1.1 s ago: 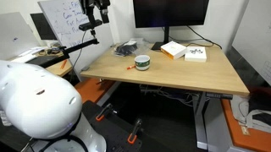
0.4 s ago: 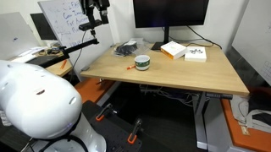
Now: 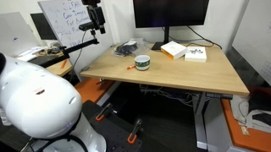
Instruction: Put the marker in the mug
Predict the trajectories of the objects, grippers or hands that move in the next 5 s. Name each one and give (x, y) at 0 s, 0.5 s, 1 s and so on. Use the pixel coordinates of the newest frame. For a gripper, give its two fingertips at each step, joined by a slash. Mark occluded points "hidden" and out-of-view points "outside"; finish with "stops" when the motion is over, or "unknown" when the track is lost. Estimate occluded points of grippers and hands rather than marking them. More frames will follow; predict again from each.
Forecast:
orange marker: (133, 66) (133, 66) (133, 66) (133, 66) (133, 66) (133, 66) (132, 63) (132, 60) (133, 57) (133, 54) (134, 53)
gripper: (104, 33)/(98, 30) (114, 48)/(111, 43) (122, 57)/(119, 53) (128, 60)/(123, 57) (128, 65)/(124, 62) (130, 68)/(128, 66) (130, 67)/(129, 66) (128, 57)/(127, 56) (134, 51)/(133, 50) (127, 52)/(127, 51) (129, 50)/(129, 48)

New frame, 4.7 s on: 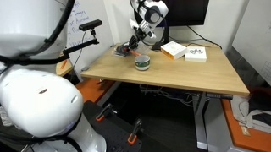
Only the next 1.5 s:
orange marker: (134, 52) (134, 53) (135, 54) (137, 58)
gripper: (127, 51)/(127, 50) (130, 51)/(130, 49) (131, 52)/(131, 51) (132, 53)/(133, 49)

